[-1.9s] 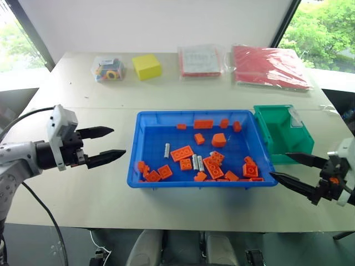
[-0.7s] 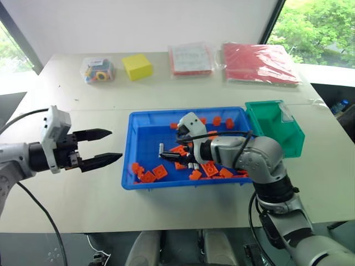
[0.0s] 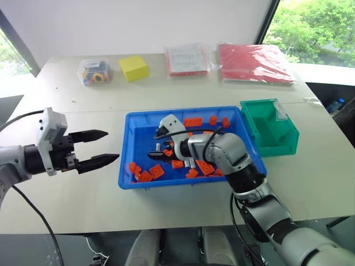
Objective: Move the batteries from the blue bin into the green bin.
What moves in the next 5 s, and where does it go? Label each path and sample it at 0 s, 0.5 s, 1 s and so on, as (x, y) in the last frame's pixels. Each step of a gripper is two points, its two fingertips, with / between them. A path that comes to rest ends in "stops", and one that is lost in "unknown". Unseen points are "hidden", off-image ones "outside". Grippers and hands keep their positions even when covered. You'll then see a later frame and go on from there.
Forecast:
white battery: (158, 151) (171, 118) (232, 111) hidden (277, 142) (277, 142) (276, 141) (276, 141) (276, 141) (276, 141) hidden
white battery: (186, 160) (188, 160) (187, 160) (187, 160) (188, 160) (188, 160) (188, 160) (188, 160) (188, 160) (188, 160) (192, 150)
square orange brick: hidden (210, 155) (208, 154) (208, 154) hidden hidden hidden hidden hidden (217, 157) (219, 156)
left gripper: (109, 134)/(120, 155) (113, 129)/(124, 151) (125, 125)/(134, 147) (132, 124)/(141, 146) (131, 126)/(140, 148) (128, 125)/(139, 147) (126, 123)/(138, 145) (126, 121)/(138, 144) (127, 124)/(138, 147) (127, 126)/(138, 150) (130, 130)/(139, 156)
right gripper: (164, 142)/(147, 154) (171, 116)/(169, 121) (232, 108)/(230, 112) (241, 117)/(233, 125) (205, 135)/(195, 146) (189, 150)/(181, 159) (189, 150)/(181, 160) (189, 148)/(182, 159) (185, 146)/(184, 164) (180, 144)/(186, 169) (188, 138)/(191, 160)

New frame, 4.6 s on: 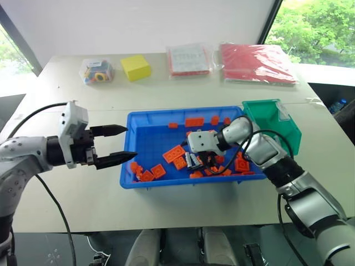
white battery: (188, 160) (193, 148) (198, 136) (259, 130) (271, 137) hidden hidden hidden (269, 135) stops
white battery: (196, 161) (197, 160) (198, 159) (197, 159) (197, 159) (197, 159) (197, 154) (196, 148) (258, 114) hidden hidden
left gripper: (128, 129)/(138, 154) (131, 130)/(139, 157) (133, 132)/(139, 160) (138, 127)/(143, 155) (140, 125)/(145, 153) (136, 127)/(143, 155) (135, 126)/(143, 153) (136, 123)/(144, 150) (141, 122)/(148, 150) (146, 121)/(152, 149) (148, 120)/(153, 147)
right gripper: (181, 145)/(187, 170) (190, 136)/(192, 157) (199, 126)/(197, 145) (267, 110)/(253, 122) (223, 119)/(223, 143) (192, 141)/(203, 165) (189, 142)/(199, 163) (191, 138)/(198, 157) (261, 106)/(253, 121) (258, 95)/(241, 117) (220, 134)/(203, 150)

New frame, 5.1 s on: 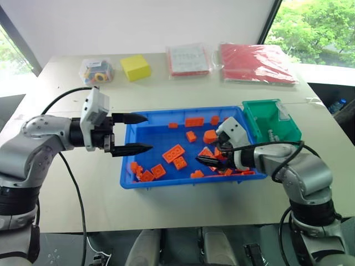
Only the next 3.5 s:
white battery: (277, 141) (277, 141) hidden hidden (277, 141) (277, 141) (279, 142) (284, 145)
white battery: (210, 154) (210, 154) hidden (210, 154) (210, 154) (208, 155) (270, 108) (277, 144)
long orange brick: (210, 159) (204, 157) (191, 153) (170, 146) (170, 146) (169, 146) (170, 146) (174, 146)
square orange brick: (221, 154) (221, 154) hidden (224, 156) (224, 156) (227, 156) (231, 156) (235, 158)
right gripper: (211, 144)/(195, 158) (203, 147)/(192, 158) (191, 146)/(187, 150) (197, 127)/(187, 135) (211, 148)/(204, 157) (209, 151)/(204, 155) (270, 107)/(265, 110) (278, 121)/(265, 134)

